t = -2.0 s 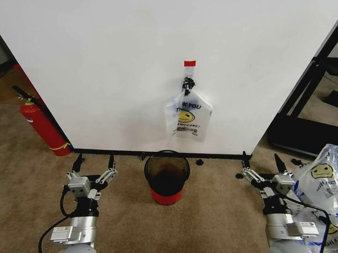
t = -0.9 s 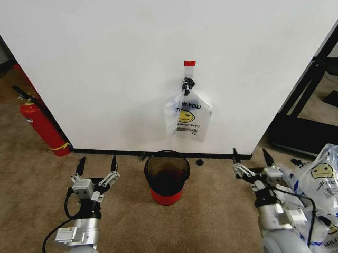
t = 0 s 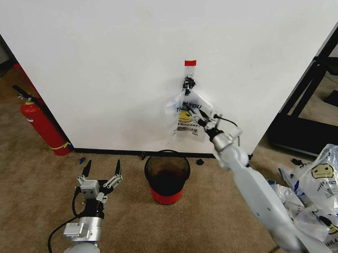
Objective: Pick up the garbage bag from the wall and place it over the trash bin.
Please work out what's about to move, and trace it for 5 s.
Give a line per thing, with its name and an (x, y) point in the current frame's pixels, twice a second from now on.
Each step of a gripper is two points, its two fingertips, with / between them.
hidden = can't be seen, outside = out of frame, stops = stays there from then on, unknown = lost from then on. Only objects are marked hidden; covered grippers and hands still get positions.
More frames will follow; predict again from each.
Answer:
robot's right gripper: (196, 107)/(187, 105) (185, 102)/(176, 99) (186, 96)/(178, 94) (187, 96)/(179, 94) (191, 94)/(182, 92) (189, 90)/(180, 88) (189, 91)/(184, 90) (191, 90)/(187, 90) (190, 92)/(190, 91) stops

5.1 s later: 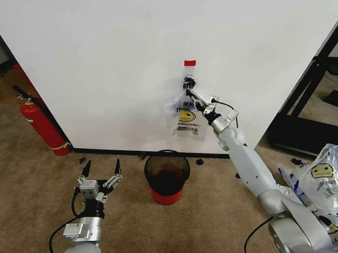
translucent smiley plastic bag with blue handles: (189, 113) (187, 114) (186, 118) (186, 117) (189, 115) (191, 117) (192, 122) (194, 126) (194, 126) (194, 124) (192, 120)
robot's left gripper: (91, 162)/(117, 160) (91, 162)/(117, 160) (93, 161)/(119, 161) (95, 161)/(121, 160) (97, 159)/(123, 159) (100, 158)/(126, 158) (98, 158)/(125, 159) (98, 158)/(125, 158) (99, 158)/(125, 159) (99, 159)/(125, 160) (110, 148)/(136, 152)
robot's right gripper: (190, 93)/(190, 93) (188, 99)/(188, 99) (187, 106)/(187, 106) (188, 119)/(188, 119) (192, 133)/(192, 133) (196, 144)/(196, 144) (194, 155)/(194, 155) (197, 166)/(197, 166) (199, 170)/(199, 171) (200, 171)/(200, 171) (203, 144)/(203, 144)

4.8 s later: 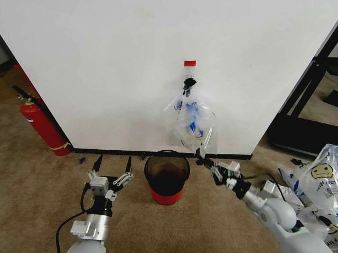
translucent smiley plastic bag with blue handles: (193, 122) (191, 117) stops
robot's left gripper: (103, 156)/(129, 157) (119, 134)/(143, 139) (164, 117)/(185, 129) (178, 111)/(196, 126) (186, 116)/(201, 131) (185, 115)/(198, 127) (188, 119)/(192, 123) (187, 116)/(187, 116) (185, 121)/(185, 121) (185, 122)/(185, 122) (185, 123)/(185, 124)
robot's right gripper: (202, 157)/(202, 157) (205, 142)/(205, 142) (206, 144)/(206, 144) (208, 145)/(208, 145) (210, 145)/(210, 145) (209, 144)/(209, 145) (210, 144)/(210, 144) (210, 145)/(210, 145) (217, 141)/(213, 143) (239, 123)/(220, 133) (236, 112)/(214, 124)

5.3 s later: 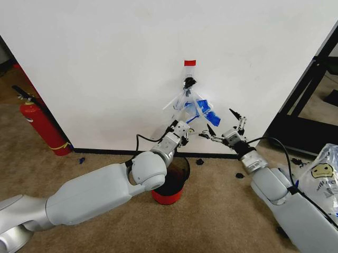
translucent smiley plastic bag with blue handles: (192, 116) (192, 116) (191, 116) (189, 119) (187, 122) (186, 124) (186, 128) (189, 133) (193, 132) (185, 137) (175, 146)
robot's left gripper: (186, 124)/(186, 124) (185, 124)/(185, 124) (186, 124)/(186, 124) (186, 128)/(186, 129) (184, 138)/(184, 138) (183, 143)/(183, 143) (183, 148)/(183, 148) (183, 144)/(183, 145) (181, 126)/(182, 126) (169, 122)/(169, 122) (157, 137)/(157, 137)
robot's right gripper: (228, 110)/(209, 125) (221, 110)/(207, 121) (213, 113)/(209, 117) (211, 119)/(211, 119) (211, 125)/(211, 125) (211, 133)/(211, 133) (211, 133)/(211, 133) (213, 128)/(212, 128) (226, 107)/(226, 107) (213, 106)/(213, 106) (202, 116)/(202, 116)

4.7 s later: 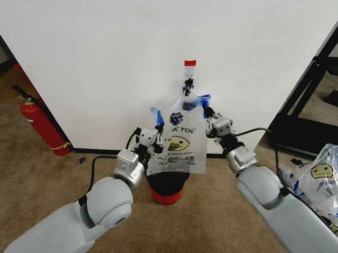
translucent smiley plastic bag with blue handles: (178, 140) (173, 150) (167, 160) (165, 165) (166, 168) (167, 170) (168, 176) (170, 184) stops
robot's left gripper: (162, 125)/(162, 125) (155, 143)/(155, 143) (146, 158)/(146, 158) (143, 165)/(143, 165) (148, 168)/(148, 168) (148, 172)/(148, 172) (149, 187)/(149, 187) (152, 197)/(152, 197) (154, 199)/(154, 199) (155, 200)/(155, 200) (156, 197)/(156, 197)
robot's right gripper: (204, 106)/(204, 106) (199, 122)/(199, 122) (184, 133)/(184, 133) (183, 149)/(183, 149) (185, 153)/(185, 153) (192, 162)/(192, 162) (200, 169)/(200, 169) (201, 177)/(201, 177) stops

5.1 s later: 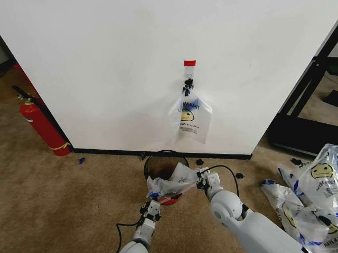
robot's left gripper: (156, 197)/(156, 197) (155, 196)/(155, 196) (153, 194)/(159, 198) (146, 192)/(163, 202) (138, 184)/(159, 193) (130, 183)/(153, 191) (132, 174)/(154, 182) (127, 157)/(149, 164) (132, 138)/(150, 146) (145, 144)/(159, 150) (151, 148)/(164, 155)
robot's right gripper: (200, 174)/(200, 174) (198, 178)/(198, 178) (202, 175)/(196, 177) (212, 176)/(197, 181) (218, 177)/(201, 183) (214, 180)/(198, 188) (213, 174)/(203, 185) (216, 176)/(210, 193) (246, 146)/(227, 156) (278, 158)/(250, 164) (278, 152)/(251, 158)

